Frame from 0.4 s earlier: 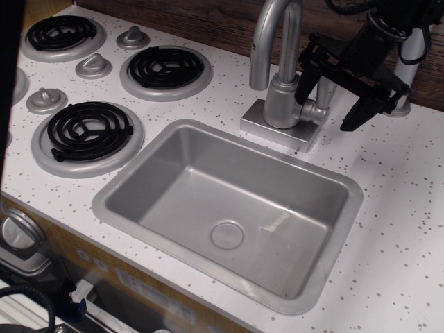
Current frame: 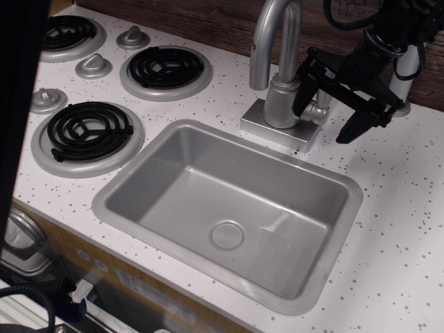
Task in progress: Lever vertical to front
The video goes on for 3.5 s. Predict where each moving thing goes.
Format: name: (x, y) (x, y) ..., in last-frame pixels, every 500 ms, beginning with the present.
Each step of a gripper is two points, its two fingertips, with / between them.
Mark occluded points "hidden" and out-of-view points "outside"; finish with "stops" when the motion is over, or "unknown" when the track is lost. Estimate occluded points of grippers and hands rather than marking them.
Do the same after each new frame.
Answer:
silver faucet lever: (323, 98) (323, 98) (323, 98) (321, 100) (319, 104) (316, 111) (311, 127) (309, 133)
black robot gripper: (296, 115)/(339, 142) (300, 97)/(343, 121) (305, 79)/(346, 101) (305, 79)/(343, 98) (303, 92)/(334, 107) (299, 111)/(324, 123) (292, 137)/(316, 147) (280, 140)/(313, 155)

